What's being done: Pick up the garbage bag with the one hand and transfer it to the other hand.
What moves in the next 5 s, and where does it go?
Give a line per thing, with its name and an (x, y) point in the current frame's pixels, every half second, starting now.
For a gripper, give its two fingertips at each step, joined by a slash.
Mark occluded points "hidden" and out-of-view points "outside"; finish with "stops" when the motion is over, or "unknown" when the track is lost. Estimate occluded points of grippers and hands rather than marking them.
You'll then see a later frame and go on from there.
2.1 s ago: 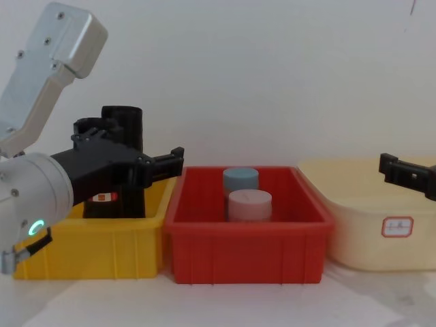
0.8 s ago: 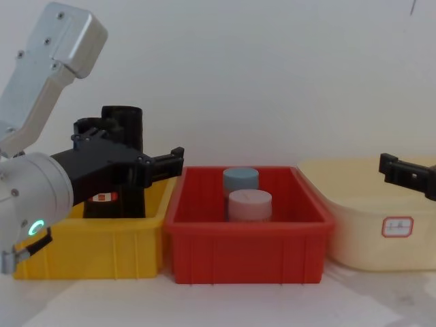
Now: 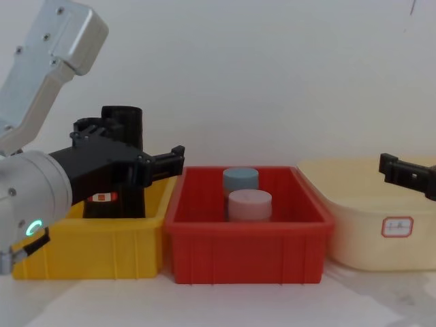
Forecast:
black garbage bag roll: (101, 189) (101, 189) (101, 189) (101, 189) (101, 189) (101, 189) (101, 189) (101, 189) (100, 189) (104, 187) (124, 164)
robot's left gripper: (126, 128)/(183, 152) (111, 127)/(173, 152) (63, 130)/(131, 148) (35, 136)/(104, 146) (34, 140)/(99, 147) (49, 139)/(109, 144) (61, 140)/(117, 145) (66, 147)/(120, 153) (75, 151)/(125, 156) (98, 153)/(126, 156) (121, 136)/(145, 140)

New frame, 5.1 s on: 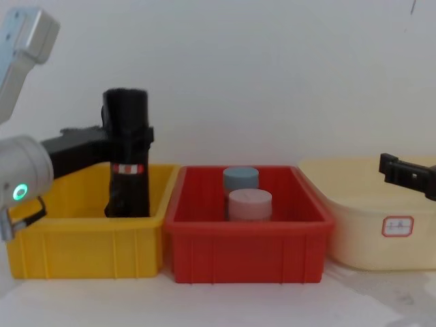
black garbage bag roll: (127, 161) (187, 105) (252, 58) (316, 54) (357, 55) (361, 56) (365, 57) (367, 57) stops
robot's left gripper: (126, 128)/(151, 133) (176, 58)/(202, 66) (253, 12)/(280, 19) (337, 6)/(366, 10) (363, 7)/(393, 9) (369, 9)/(399, 11) stops
robot's right gripper: (381, 161)/outside (381, 161)/outside (381, 161)/outside (381, 161)/outside (381, 161)/outside (374, 149)/(435, 135) (353, 127)/(411, 109) (340, 114)/(398, 97) (332, 108)/(390, 92) (322, 105)/(376, 91) (333, 97)/(363, 89)

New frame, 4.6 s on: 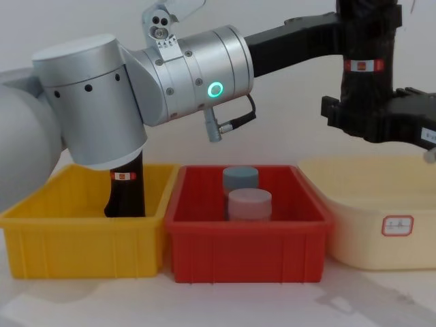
black garbage bag roll: (367, 57) (369, 55) (372, 52) (388, 51) (422, 59) hidden hidden hidden (411, 196) hidden hidden
robot's left gripper: (371, 9)/(401, 11) (371, 9)/(401, 11) (362, 9)/(412, 11) (357, 9)/(417, 12) (357, 9)/(417, 12) (357, 9)/(417, 12) (356, 9)/(416, 13) (328, 13)/(388, 20) (275, 27)/(335, 38) (231, 34)/(293, 49) (191, 37)/(256, 55)
robot's right gripper: (323, 104)/(372, 90) (335, 96)/(363, 89) (340, 91)/(368, 85) (356, 88)/(383, 84) (392, 96)/(420, 94) outside outside (413, 121)/outside (365, 91)/(421, 85) (319, 63)/(374, 56) (269, 103)/(320, 86)

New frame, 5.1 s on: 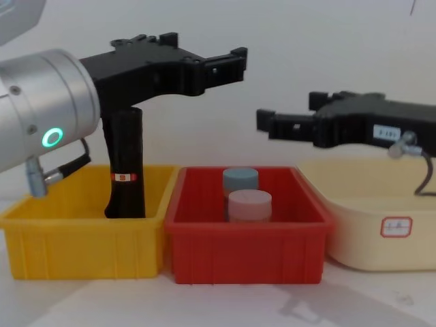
pink-lidded toothpick jar: (250, 225) (250, 225) (250, 225) (250, 225) (250, 225) (250, 225) (250, 225) (253, 224) (256, 221) (285, 177) (314, 133)
robot's left gripper: (180, 37)/(246, 55) (139, 38)/(210, 57) (125, 38)/(197, 56) (120, 38)/(193, 56) stops
robot's right gripper: (260, 116)/(309, 97) (230, 158)/(279, 131) (219, 162)/(268, 140) (206, 176)/(254, 159) (208, 178)/(254, 166) (221, 179)/(265, 169) (227, 188)/(269, 179) (227, 191)/(266, 184) (234, 193)/(261, 189) (239, 178)/(266, 176) (272, 104)/(300, 106)

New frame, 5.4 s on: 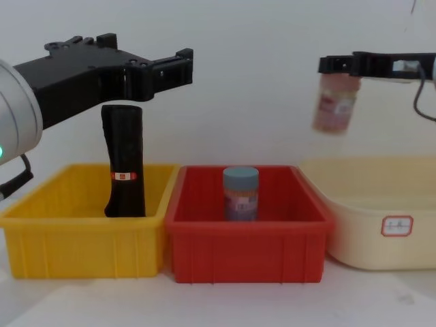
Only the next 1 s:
pink-lidded toothpick jar: (337, 97) (354, 139) (372, 181)
robot's right gripper: (319, 64)/(347, 67) (353, 99)/(382, 97) (354, 144)/(385, 140)

